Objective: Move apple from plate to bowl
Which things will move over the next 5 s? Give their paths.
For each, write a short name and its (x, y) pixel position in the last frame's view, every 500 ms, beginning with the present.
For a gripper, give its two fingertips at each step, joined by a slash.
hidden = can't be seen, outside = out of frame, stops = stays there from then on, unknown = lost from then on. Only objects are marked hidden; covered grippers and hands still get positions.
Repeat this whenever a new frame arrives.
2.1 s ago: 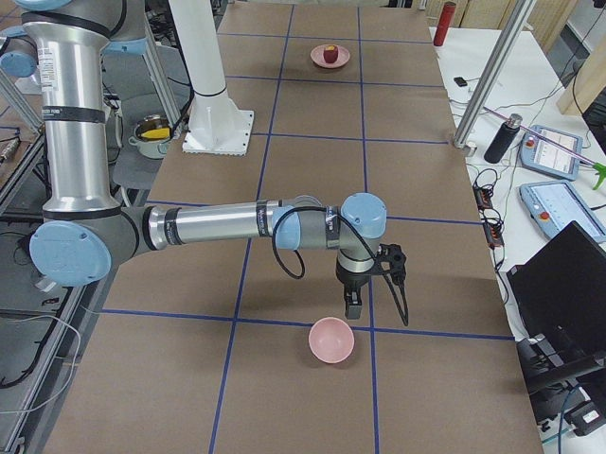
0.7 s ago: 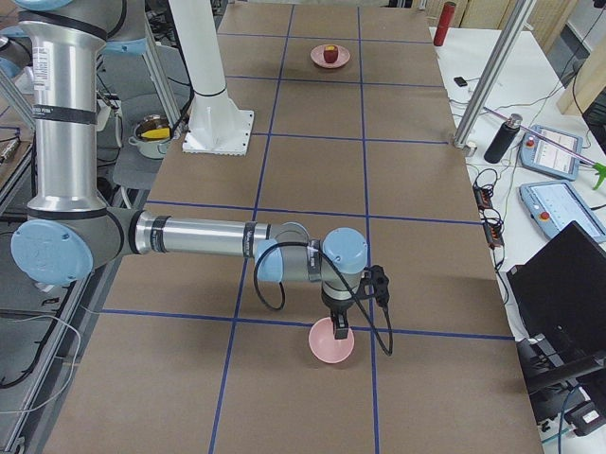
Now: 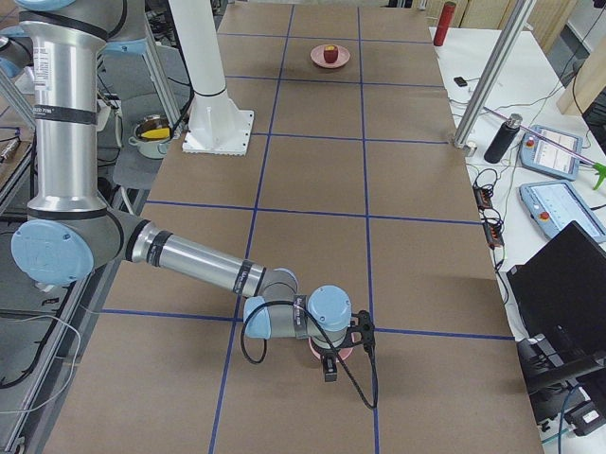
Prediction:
pink bowl: (331, 340) (331, 340) (331, 340) (330, 338) (330, 330) (356, 272) (351, 225) (344, 178) (338, 132) (334, 127) (331, 128)
robot's right gripper: (324, 337)/(328, 371) (325, 339)/(329, 371) (324, 343)/(327, 375) (321, 350)/(324, 372) (330, 349)/(330, 351) (356, 289)/(356, 290) (363, 197)/(363, 198) (347, 148)/(346, 149) (329, 136)/(328, 137) (325, 136)/(324, 137) (333, 127)/(329, 135)

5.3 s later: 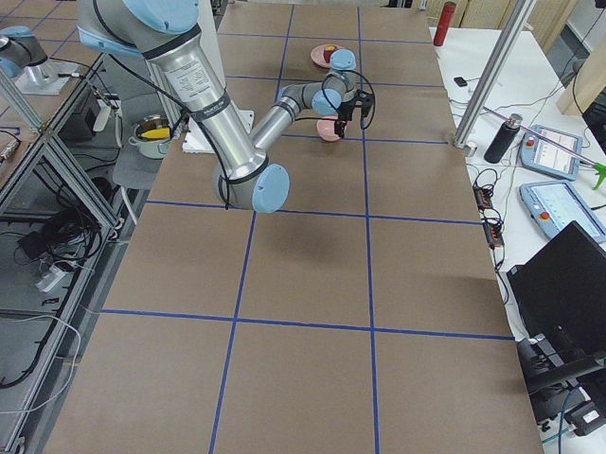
robot's left gripper: outside outside outside (346, 11)/(342, 18) (337, 32)/(334, 40) (330, 41)/(326, 50) (332, 46)/(328, 55) (335, 50)/(331, 60) stops
robot's right gripper: (350, 124)/(344, 139) (377, 161)/(377, 180) (385, 213)/(392, 237) (364, 261)/(372, 289) (359, 267)/(366, 296) stops

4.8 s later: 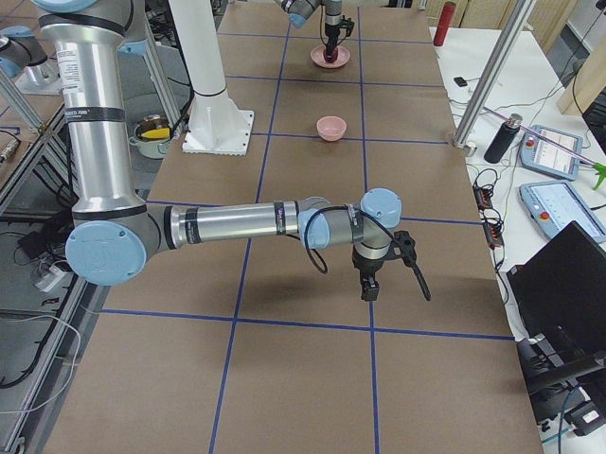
red apple: (330, 54) (333, 66) (336, 78) (334, 101) (331, 124) stops
robot's left gripper: (332, 55)/(329, 63) (338, 52)/(335, 60) (339, 72)/(339, 81) (332, 105)/(333, 116) (332, 122)/(333, 133) (331, 124)/(333, 135) (332, 121)/(334, 134) (333, 104)/(333, 116) (346, 65)/(342, 76) (358, 24)/(352, 33) outside/(344, 3)
robot's right gripper: (358, 268)/(365, 297) (358, 268)/(365, 297) (358, 269)/(365, 298) (358, 269)/(365, 298) (358, 269)/(365, 298) (358, 269)/(365, 298) (358, 269)/(365, 298) (357, 270)/(364, 299) (349, 285)/(353, 317) (345, 296)/(346, 330) (345, 295)/(346, 330)

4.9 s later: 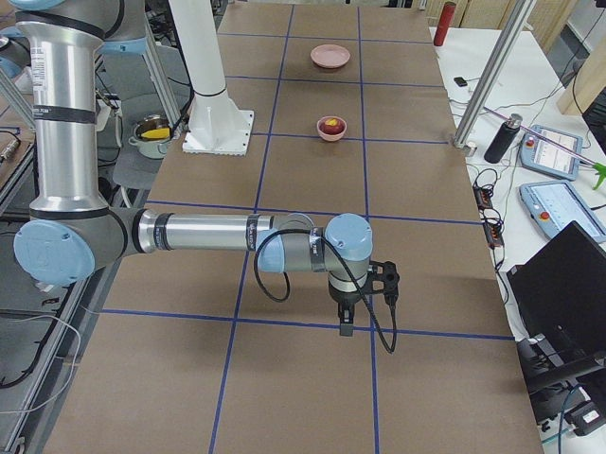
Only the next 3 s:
robot's left gripper: outside/(346, 7) outside stops

